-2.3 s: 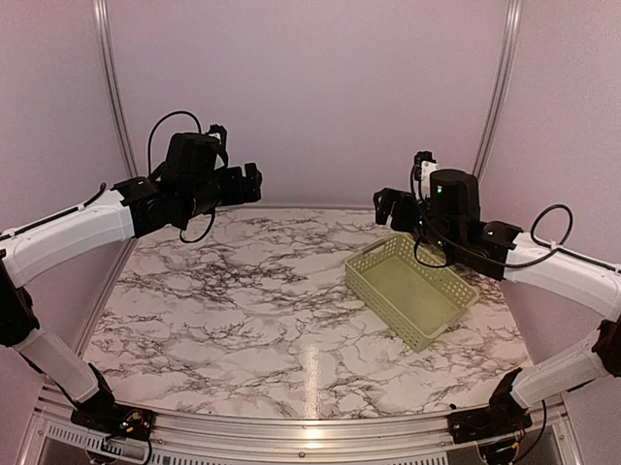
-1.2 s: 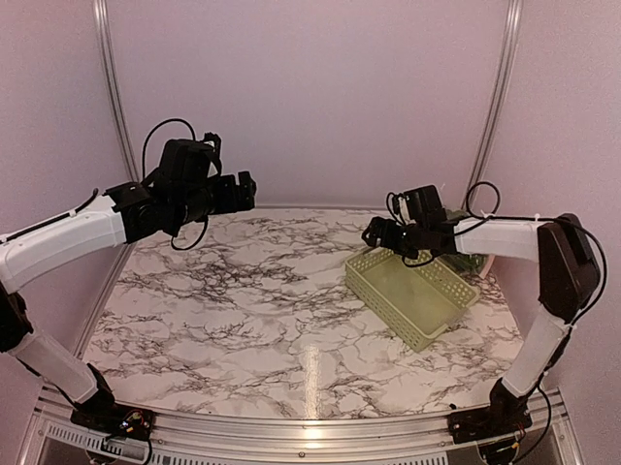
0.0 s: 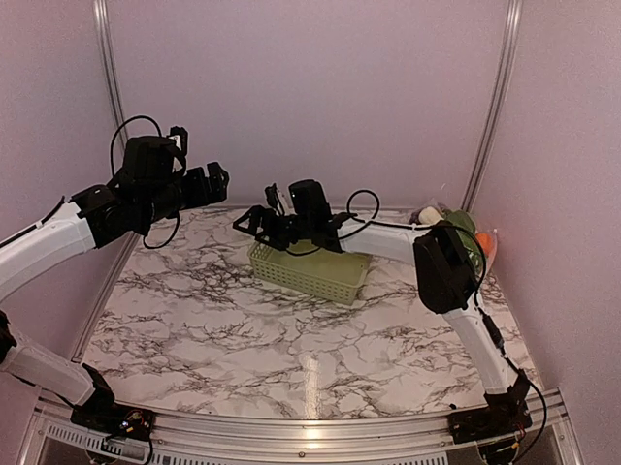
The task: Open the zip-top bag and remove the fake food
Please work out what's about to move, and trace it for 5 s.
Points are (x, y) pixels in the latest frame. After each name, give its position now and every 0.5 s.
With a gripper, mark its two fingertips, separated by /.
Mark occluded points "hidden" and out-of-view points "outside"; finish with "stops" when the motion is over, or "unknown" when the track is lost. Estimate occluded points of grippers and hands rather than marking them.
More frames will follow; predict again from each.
green perforated plastic basket: (312, 259) (312, 259) (312, 259) (304, 255) (292, 249) (279, 244) (276, 242) stops
clear zip-top bag of fake food: (454, 241) (454, 241) (454, 241) (454, 241) (454, 241) (454, 241) (454, 241) (454, 241) (453, 246) (387, 259) (376, 264)
robot's left gripper: (188, 186)/(227, 177) (192, 189)/(231, 180) (196, 191)/(234, 181) (200, 195)/(237, 185) (201, 203)/(238, 194) (201, 204)/(238, 194) (204, 205)/(241, 196) (206, 201)/(243, 193) (207, 202)/(244, 194) (214, 207)/(250, 201) (225, 210)/(260, 204)
robot's right gripper: (238, 225)/(259, 238) (278, 209)/(307, 214) (347, 246)/(378, 254) (334, 254)/(361, 266) (309, 224)/(331, 236) (323, 219)/(347, 230) (417, 182)/(442, 196) (450, 186)/(472, 201) (446, 208)/(467, 225) (395, 231)/(416, 250) (380, 240)/(407, 254)

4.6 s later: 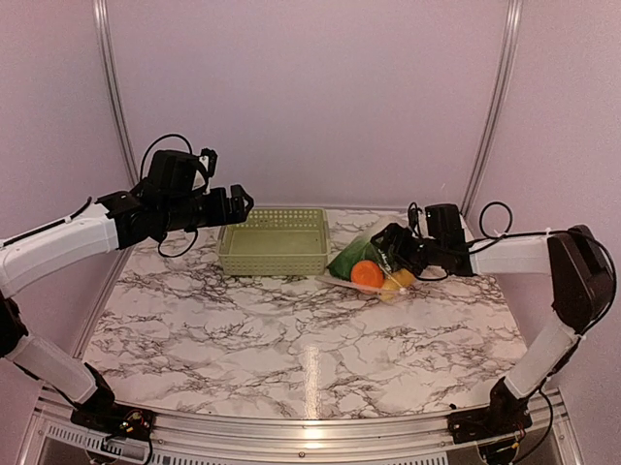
clear zip-top bag of fake food: (376, 261) (376, 264) (378, 264) (378, 264) (378, 264) (375, 261) (369, 256) (351, 269) (333, 282) (329, 282) (325, 282)
robot's left gripper: (215, 208)/(252, 202) (228, 209)/(262, 202) (235, 220)/(268, 212) (234, 224)/(267, 216) (234, 222)/(267, 214) (245, 202)/(277, 204) (272, 184)/(291, 210) (314, 211)/(318, 237) (323, 238)/(325, 256) (322, 246)/(322, 249) (309, 247)/(309, 248)
robot's right gripper: (375, 239)/(397, 257) (380, 247)/(408, 257) (364, 296)/(383, 288) (361, 309)/(375, 300) (370, 308)/(378, 302) (366, 288)/(366, 288) (368, 256)/(368, 256) (361, 243)/(362, 243) (352, 241)/(352, 240) (346, 241)/(346, 241) (336, 247)/(361, 209)

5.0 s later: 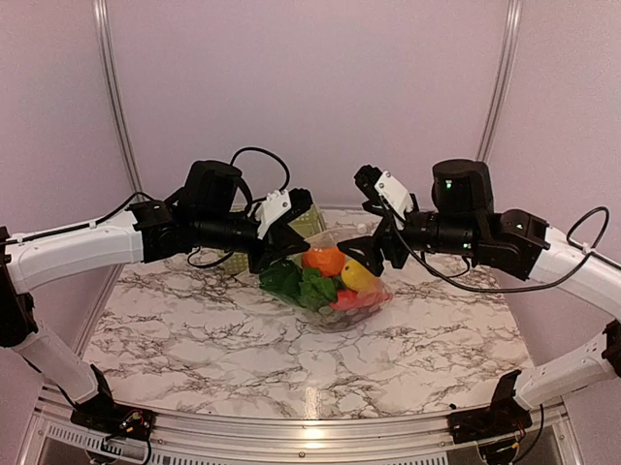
clear zip-top bag of fake food: (323, 281) (318, 283) (313, 284) (309, 286) (304, 285) (297, 287) (294, 289) (292, 289) (292, 289) (304, 280) (316, 270)
robot's left gripper: (308, 246)/(308, 247) (295, 240)/(295, 241) (292, 239)/(292, 240) (291, 238)/(291, 239) (293, 214)/(296, 232) (305, 210)/(307, 228) (309, 216)/(310, 233) (311, 221)/(312, 235) (312, 227)/(312, 231) (302, 231)/(303, 235) (283, 233)/(284, 237)
robot's right gripper: (339, 246)/(364, 208) (350, 254)/(367, 216) (335, 256)/(343, 233) (340, 240)/(342, 235) (331, 232)/(331, 232) (313, 237)/(313, 237) (309, 239)/(309, 239) (307, 239)/(307, 239) (307, 239)/(307, 239) (329, 232)/(329, 232) (350, 213)/(350, 213)

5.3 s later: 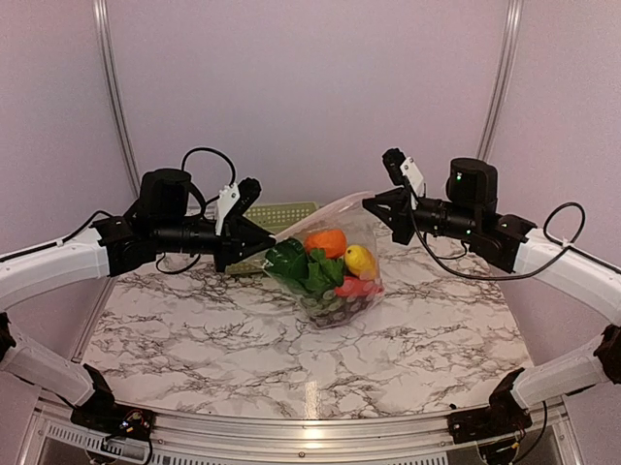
clear zip-top bag of fake food: (323, 264) (324, 263) (324, 264) (323, 267) (322, 269) (320, 271) (319, 273) (333, 273) (359, 270) stops
robot's left gripper: (272, 239)/(273, 242) (257, 244)/(259, 247) (250, 246)/(252, 249) (249, 250)/(250, 254) (243, 232)/(251, 252) (264, 207)/(270, 221) (282, 218)/(287, 230) (310, 239)/(310, 240) (356, 228)/(356, 229) (353, 219)/(354, 219) (359, 217)/(359, 218)
robot's right gripper: (365, 202)/(365, 202) (366, 202)/(366, 202) (368, 203)/(368, 203) (367, 206)/(367, 206) (364, 210)/(364, 210) (353, 219)/(353, 219) (350, 223)/(350, 223) (360, 220)/(360, 220) (369, 190)/(372, 187) (384, 153)/(398, 151) (392, 205)/(404, 208)

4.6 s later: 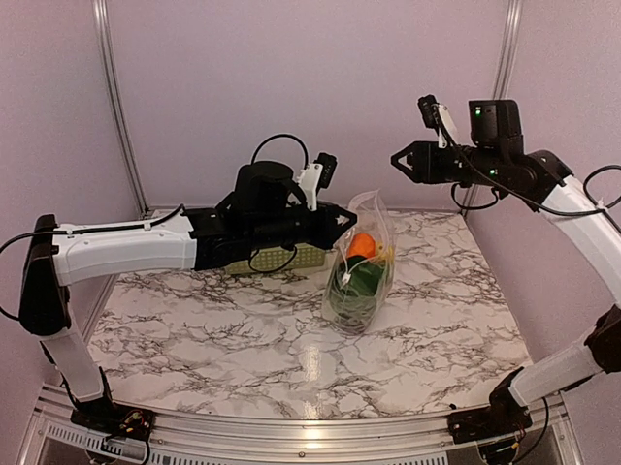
clear zip-top bag of fake food: (358, 267) (360, 267) (360, 267) (358, 262) (356, 257) (351, 257) (350, 263) (349, 269) (345, 274) (340, 279) (335, 283)
robot's left gripper: (354, 219)/(355, 219) (359, 218)/(360, 218) (359, 218)/(360, 218) (366, 203)/(367, 203) (332, 244)/(333, 244) (297, 226)/(301, 226) (325, 229)/(335, 230) (315, 250)/(337, 248) (293, 278)/(315, 274) (287, 285)/(309, 279) (278, 286)/(299, 277)
robot's right gripper: (391, 161)/(406, 161) (387, 226)/(398, 229) (385, 238)/(385, 238) (412, 178)/(412, 178) (371, 209)/(372, 209) (350, 216)/(350, 216) (344, 215)/(344, 215) (336, 225)/(336, 225) (323, 232)/(325, 232) (335, 238)/(353, 235) (355, 267)/(368, 266)

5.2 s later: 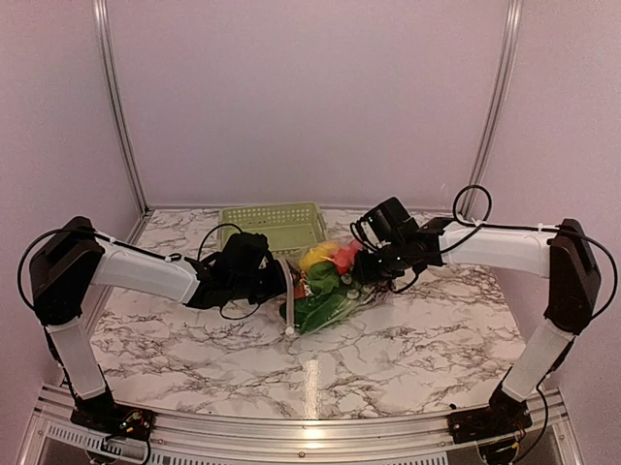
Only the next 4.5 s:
clear zip-top bag of fake food: (332, 286) (333, 286) (333, 288) (333, 291) (333, 292) (333, 292) (335, 297) (338, 301) stops
robot's left gripper: (280, 286)/(300, 276) (283, 293)/(304, 283) (282, 293)/(303, 282) (283, 293)/(304, 283) (281, 291)/(301, 284) (279, 291)/(299, 284) (279, 294)/(300, 288) (290, 293)/(313, 287) (293, 289)/(313, 284) (279, 289)/(294, 286)
robot's right gripper: (353, 275)/(366, 273) (348, 254)/(365, 252) (340, 241)/(363, 237) (357, 258)/(380, 255) (355, 267)/(378, 265) (338, 242)/(359, 238) (346, 267)/(367, 262) (346, 267)/(367, 264) (349, 264)/(372, 262) (351, 264)/(375, 261)

